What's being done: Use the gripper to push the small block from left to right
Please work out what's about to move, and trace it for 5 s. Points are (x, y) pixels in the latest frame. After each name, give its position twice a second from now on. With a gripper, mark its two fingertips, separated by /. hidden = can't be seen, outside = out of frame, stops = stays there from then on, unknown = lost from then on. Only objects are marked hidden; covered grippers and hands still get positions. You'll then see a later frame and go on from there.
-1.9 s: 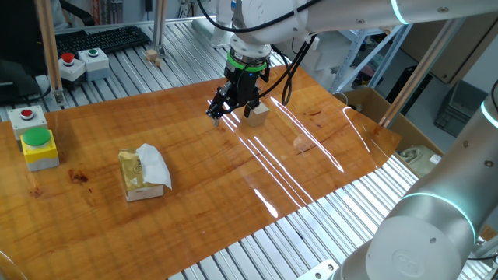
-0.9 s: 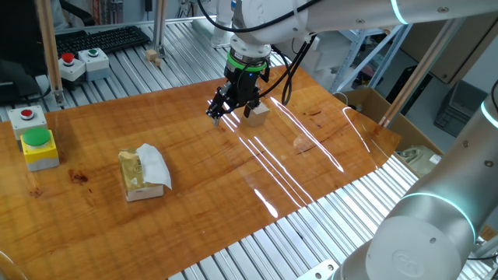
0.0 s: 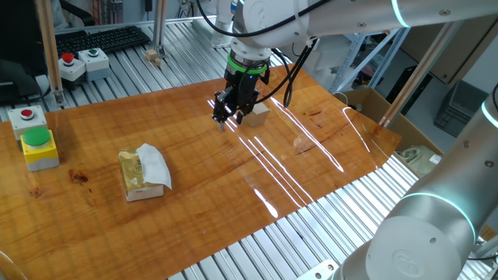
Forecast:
gripper: (220, 129)/(239, 122) (228, 127)/(230, 126) (228, 126)/(228, 126) (230, 127)/(230, 127) (232, 124)/(232, 124) (236, 116)/(236, 116) (244, 107)/(244, 107) (249, 108)/(249, 108) stops

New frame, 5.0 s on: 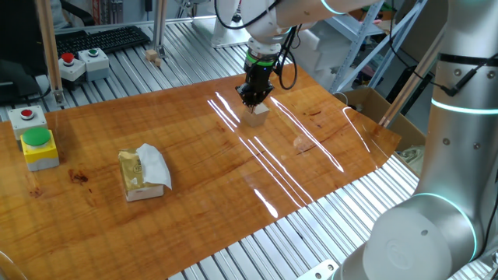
small wooden block: (257, 113) (257, 113) (257, 113) (257, 113) (257, 113) (257, 113) (257, 113) (256, 113) (253, 115) (247, 116) (239, 119)
gripper: (250, 112)/(250, 112) (254, 110)/(254, 110) (261, 106)/(261, 106) (266, 103)/(266, 103) (269, 101)/(269, 101) (268, 103)/(268, 103) (266, 106)/(266, 106) (265, 109)/(265, 109) (262, 110)/(262, 110) (256, 111)/(256, 111) (247, 116)/(247, 116)

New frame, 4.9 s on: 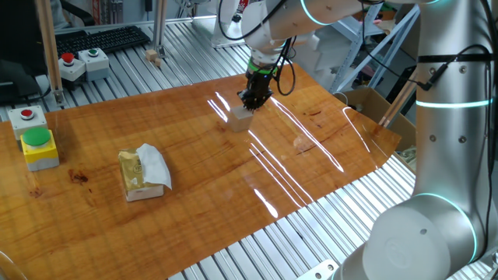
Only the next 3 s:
small wooden block: (240, 118) (232, 121) (223, 125) (216, 127) stops
gripper: (251, 114)/(251, 114) (242, 118)/(242, 118) (235, 121)/(235, 121) (229, 125)/(229, 125) (225, 127)/(225, 127) (225, 122)/(225, 122) (249, 106)/(249, 106)

